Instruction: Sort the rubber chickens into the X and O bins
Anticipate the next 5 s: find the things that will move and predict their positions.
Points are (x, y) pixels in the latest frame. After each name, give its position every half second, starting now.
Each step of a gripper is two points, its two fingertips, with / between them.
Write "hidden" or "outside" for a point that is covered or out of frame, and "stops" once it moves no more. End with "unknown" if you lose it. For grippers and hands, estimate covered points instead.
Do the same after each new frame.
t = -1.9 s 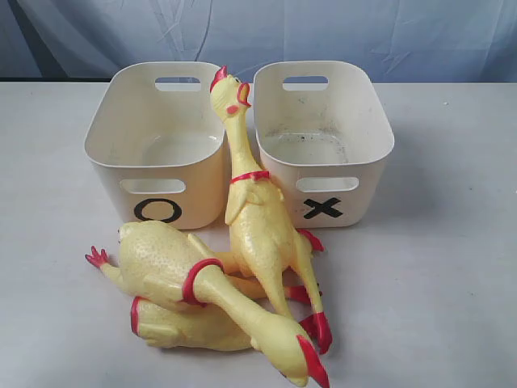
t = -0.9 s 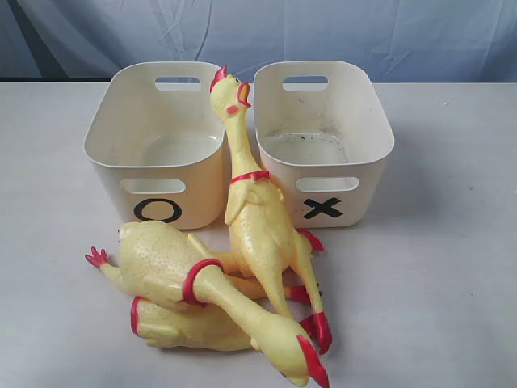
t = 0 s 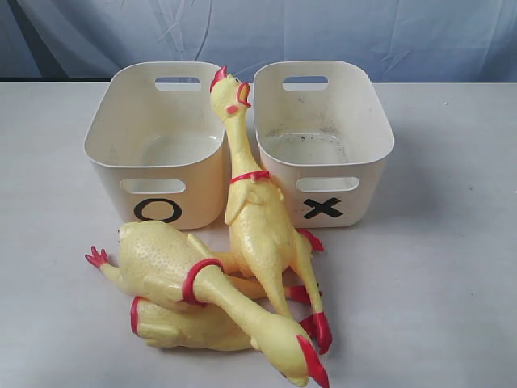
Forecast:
rubber chicken with thick red collar: (202, 289) (202, 289) (202, 289) (202, 289) (202, 290) (202, 291) (204, 290) (204, 290) (204, 288) (185, 251) (162, 176)
robot's right gripper: outside outside (491, 152)/(491, 151) (333, 302)/(339, 286) (236, 276)/(262, 239) (244, 365)/(271, 318) (259, 359)/(288, 309) (263, 369)/(289, 328) (261, 365)/(277, 343) (257, 356)/(272, 331) (220, 222)/(239, 202)

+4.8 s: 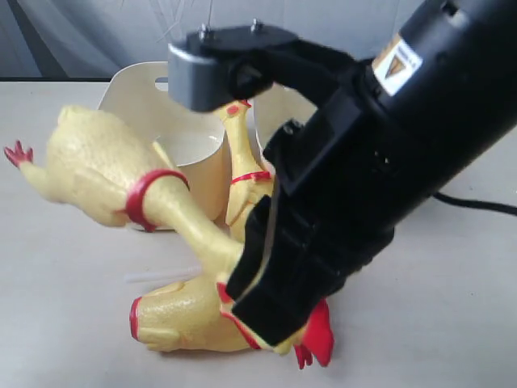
rubber chicken with thick red collar: (166, 215) (156, 118) (163, 57) (167, 73) (169, 106) (175, 134) (187, 154) stops
robot's right gripper: (237, 303)/(253, 277) (211, 139)/(230, 125) (187, 52)/(208, 42) (184, 31)/(205, 21) (180, 72)/(199, 62) (170, 109)/(204, 92) (170, 44)/(210, 26) (213, 47)/(267, 24) (279, 287)/(300, 245) (225, 327)/(247, 278) (199, 344)/(217, 285)

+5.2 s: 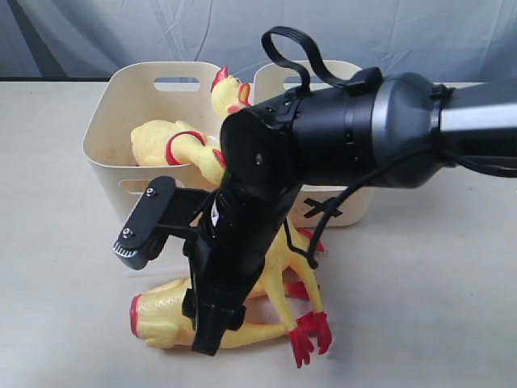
headless rubber chicken body: (212, 313) (212, 315) (218, 324) (207, 315) (175, 307) (187, 246) (178, 240) (159, 252) (141, 263) (96, 298) (82, 314)
rubber chicken with thin red bow tie: (262, 218) (262, 218) (264, 219) (269, 225) (266, 226) (268, 217) (266, 220) (263, 227) (261, 235) (251, 244) (245, 249)
robot's right gripper: (201, 335)/(216, 278) (203, 328)/(218, 274) (217, 349)/(228, 310) (206, 325)/(219, 281) (178, 310)/(197, 260) (211, 255)/(230, 209) (171, 209)/(197, 171) (130, 222)/(159, 190) (135, 249)/(161, 219) (94, 299)/(120, 271) (67, 319)/(92, 294)

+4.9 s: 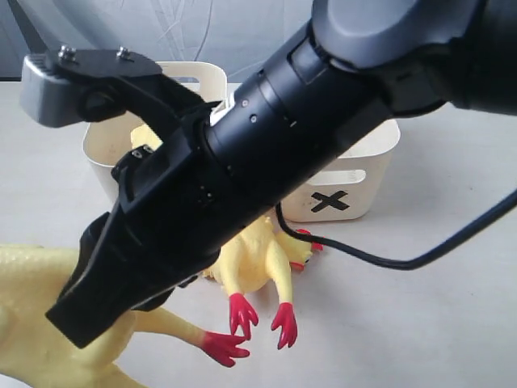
headless rubber chicken body: (66, 327) (143, 260) (245, 134) (319, 4) (304, 24) (300, 70) (295, 96) stops
robot's right gripper: (63, 312)/(89, 286) (56, 340)/(81, 310) (239, 92)/(259, 78) outside outside (297, 55)/(311, 53) (291, 74)/(316, 72) (300, 62)/(328, 58) (303, 223)/(328, 212) (267, 292)/(304, 271) (265, 313)/(303, 296)

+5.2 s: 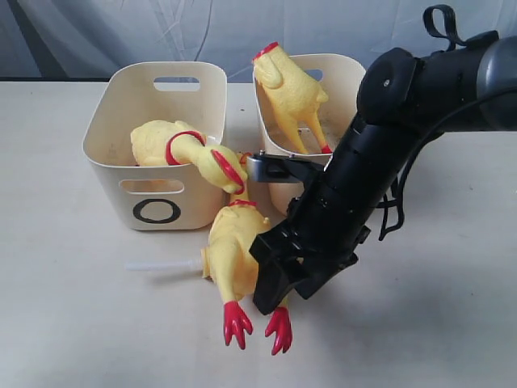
rubber chicken with thin red bow tie: (244, 251) (238, 260) (239, 259) (247, 252) (264, 241) (281, 232) (297, 222) (307, 205) (312, 151) (266, 33) (194, 32)
robot's right gripper: (261, 312)/(301, 297) (267, 311)/(278, 308) (265, 296)/(272, 294) (276, 286)/(282, 284) (297, 272)/(303, 270) (323, 260)/(329, 257) (350, 248)/(355, 245) (370, 238)/(375, 234) (388, 163)/(394, 159) (318, 46)/(325, 45) (216, 41)/(222, 41)

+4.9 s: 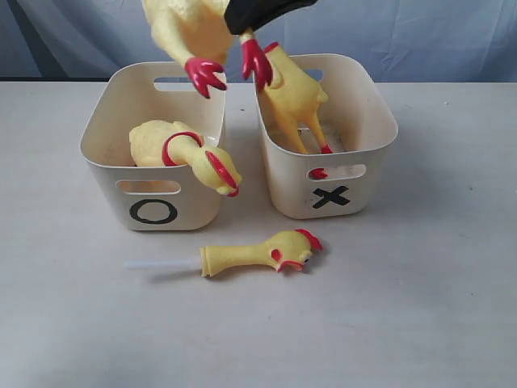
rubber chicken with thin red bow tie: (198, 20) (179, 79) (163, 89) (153, 98) (66, 169) (22, 205) (18, 210) stops
robot's right gripper: (231, 25)/(237, 26) (211, 85)/(216, 86) (188, 107)/(199, 109) (175, 91)/(210, 98) (213, 33)/(250, 34) (228, 82)/(262, 81) (181, 75)/(218, 82) (75, 140)/(117, 145) outside/(49, 185) outside outside

